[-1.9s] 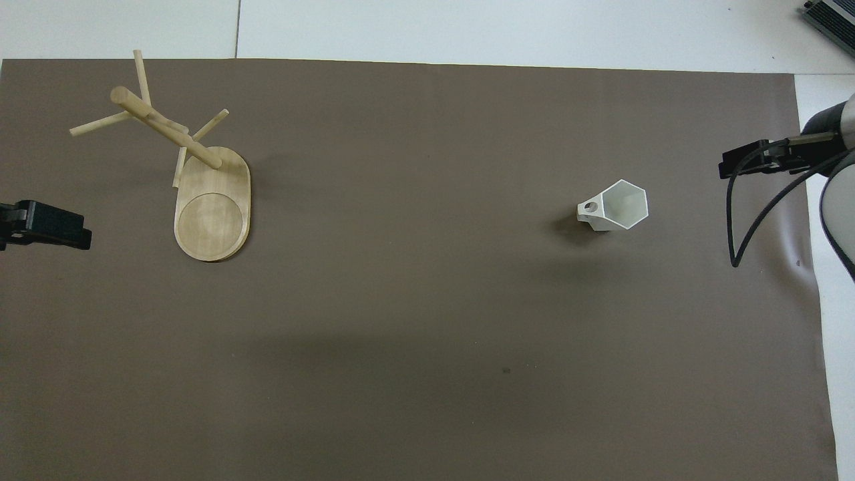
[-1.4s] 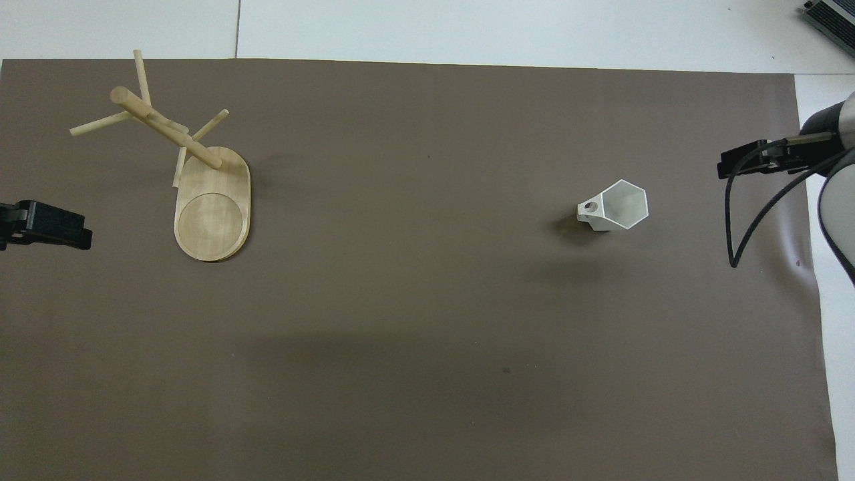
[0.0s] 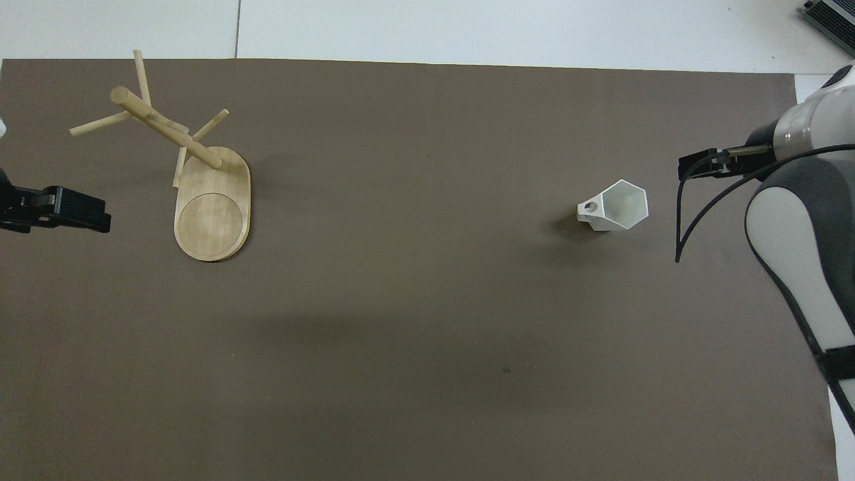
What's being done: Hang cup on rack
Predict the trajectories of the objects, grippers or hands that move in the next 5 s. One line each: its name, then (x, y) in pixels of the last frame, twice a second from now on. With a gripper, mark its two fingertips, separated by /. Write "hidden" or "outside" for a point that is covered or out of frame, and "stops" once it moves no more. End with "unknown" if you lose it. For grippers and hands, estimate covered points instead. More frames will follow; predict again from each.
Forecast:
robot's left gripper: (101, 222)/(26, 224) (102, 223)/(26, 224) (103, 225)/(28, 226) (107, 229)/(32, 230) (108, 231)/(33, 232) (109, 233)/(35, 234) (111, 236)/(37, 237) stops
robot's right gripper: (742, 169)/(682, 172) (719, 177)/(663, 181) (704, 182)/(651, 186) (690, 192)/(639, 195) (688, 193)/(637, 195) (677, 202)/(628, 203) (667, 201)/(620, 201) (660, 202)/(621, 201) (648, 202)/(627, 201) (637, 201)/(633, 201) (635, 201)/(633, 201)

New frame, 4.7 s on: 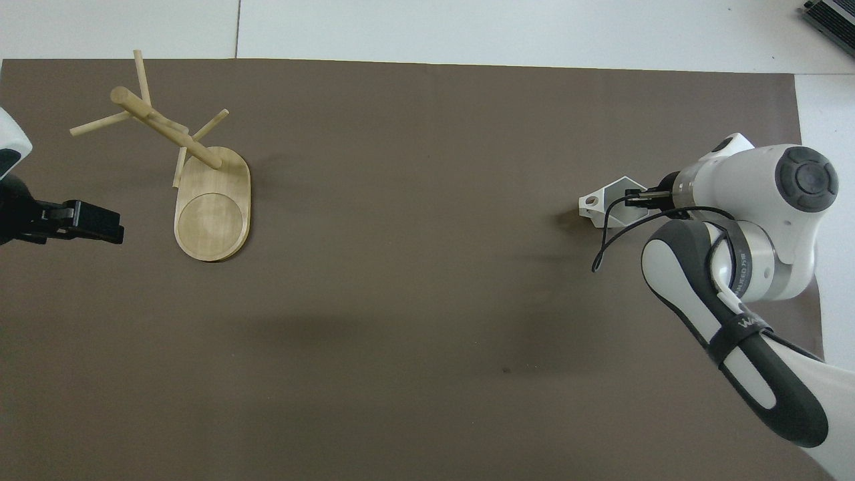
white hexagonal cup: (616, 203) (616, 203) (622, 197) (627, 192) (619, 192) (564, 199) (489, 213) (415, 215) (355, 204) (306, 204) (282, 209)
robot's left gripper: (115, 234)/(42, 235) (116, 235)/(43, 236) (116, 236)/(44, 237) (118, 237)/(45, 238) (120, 236)/(47, 238) (133, 233)/(61, 237) (156, 223)/(85, 233) (180, 208)/(122, 244) (195, 192)/(166, 257) (221, 189)/(204, 255) (235, 189)/(218, 253)
robot's right gripper: (636, 200)/(634, 200) (639, 200)/(636, 200) (646, 194)/(644, 194) (659, 185)/(657, 185) (645, 188)/(642, 188) (593, 193)/(591, 193) (515, 214)/(512, 214) (447, 216)/(444, 215) (387, 207)/(384, 206) (344, 210)/(341, 208) (318, 220)/(315, 218)

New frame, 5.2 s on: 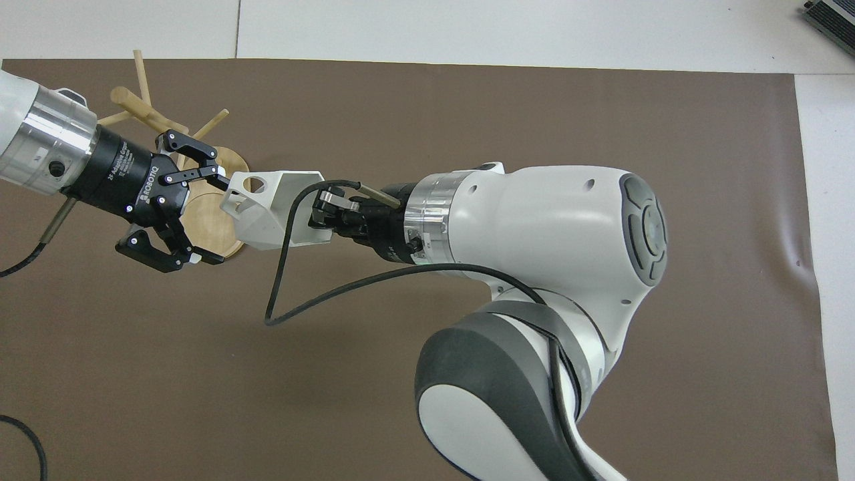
white hexagonal cup: (277, 210) (254, 213) (245, 220) (244, 222) (241, 224) (235, 225) (229, 223) (221, 219) (224, 187) (224, 181) (230, 170)
robot's left gripper: (240, 201)/(220, 265) (240, 205)/(218, 271) (234, 206)/(212, 275) (234, 209)/(214, 277) (235, 215)/(222, 264) (229, 214)/(216, 264) (219, 212)/(207, 262) (210, 211)/(203, 260) (206, 192)/(210, 237) (203, 188)/(218, 226) (208, 180)/(231, 213)
robot's right gripper: (309, 223)/(306, 222) (293, 224)/(290, 223) (287, 229)/(284, 228) (287, 232)/(284, 230) (285, 234)/(281, 232) (279, 234)/(276, 232) (297, 239)/(268, 224) (325, 245)/(268, 213) (360, 225)/(305, 194) (462, 198)/(410, 183) (608, 185)/(553, 189)

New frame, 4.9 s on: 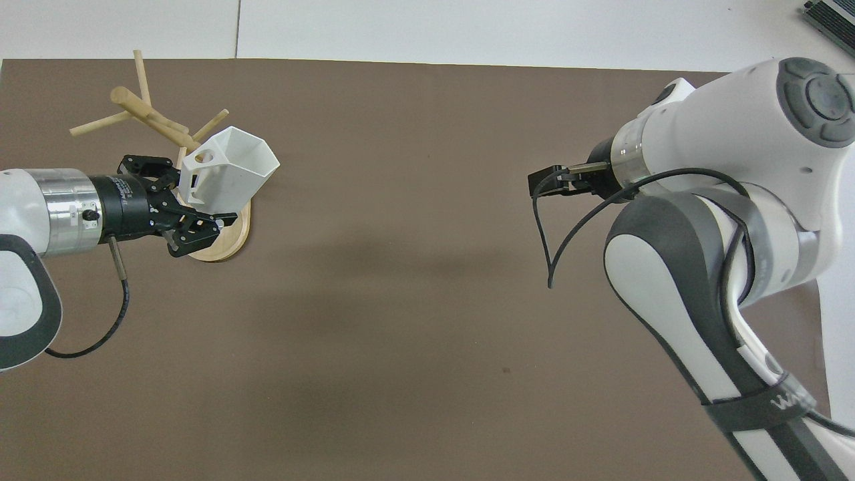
white hexagonal cup: (230, 170) (231, 169) (238, 145) (231, 139) (221, 137) (206, 130) (198, 125) (192, 124) stops
robot's left gripper: (206, 182)/(229, 216) (214, 166)/(241, 196) (217, 160)/(246, 186) (210, 156)/(241, 178) (196, 154)/(229, 172) (191, 151)/(224, 165) (189, 152)/(222, 160) (188, 152)/(221, 155) stops
robot's right gripper: (590, 186)/(535, 190) (697, 177)/(640, 177) (728, 187)/(669, 189) (760, 188)/(696, 189) (782, 185)/(714, 186) (811, 187)/(741, 186) (823, 190)/(755, 184) (824, 191)/(757, 184) (824, 191)/(757, 183) (824, 191)/(757, 183) (817, 190)/(750, 184)

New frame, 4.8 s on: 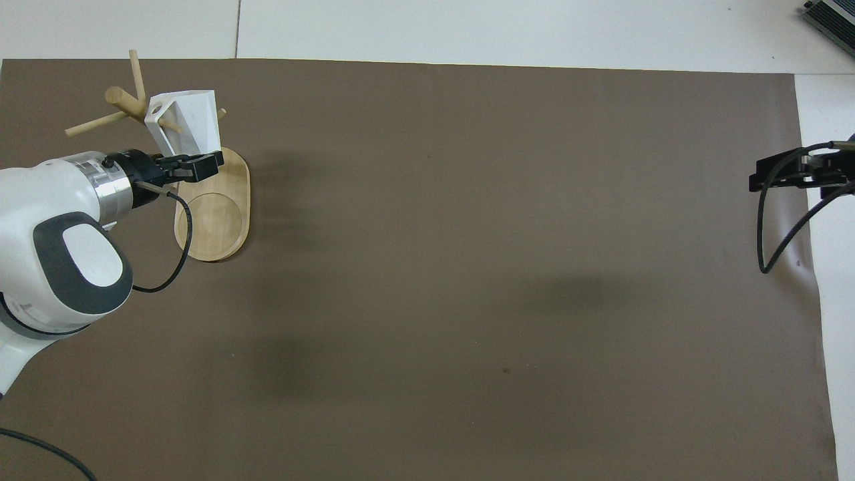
robot's left gripper: (185, 155)/(217, 155) (169, 157)/(214, 156) (166, 156)/(211, 161) (152, 165)/(199, 185) (133, 180)/(165, 224) (141, 179)/(152, 239) (141, 174)/(123, 237) (127, 180)/(79, 229) (92, 206)/(18, 218) (76, 218)/outside (65, 224)/outside

